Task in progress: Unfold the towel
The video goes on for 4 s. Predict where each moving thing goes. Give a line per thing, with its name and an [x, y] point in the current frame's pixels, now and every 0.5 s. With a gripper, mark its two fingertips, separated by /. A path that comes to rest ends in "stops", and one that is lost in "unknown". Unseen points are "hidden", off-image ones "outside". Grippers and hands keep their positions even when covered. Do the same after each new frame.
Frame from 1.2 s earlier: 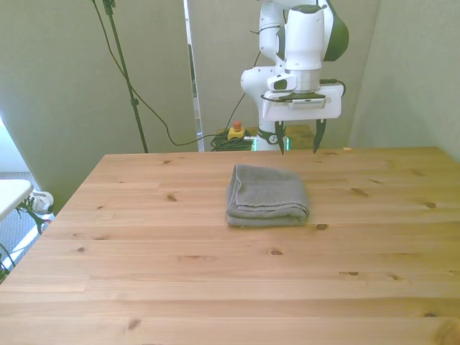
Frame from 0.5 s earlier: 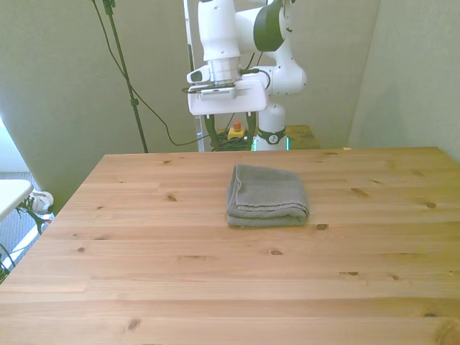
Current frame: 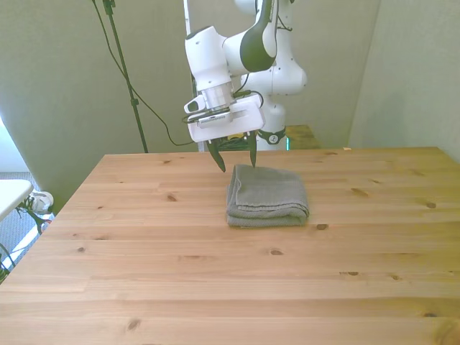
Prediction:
gray towel: [267, 197] [267, 197] [267, 197] [268, 197] [278, 197] [294, 194] [304, 194] [309, 197] [307, 201]
gripper: [226, 169]/[253, 164] [232, 176]/[259, 170] [234, 177]/[257, 171] [242, 174]/[251, 172] [290, 163]/[291, 163] [331, 158]/[331, 158] [346, 154]/[346, 154] [353, 155]/[354, 153] [325, 185]/[339, 175]

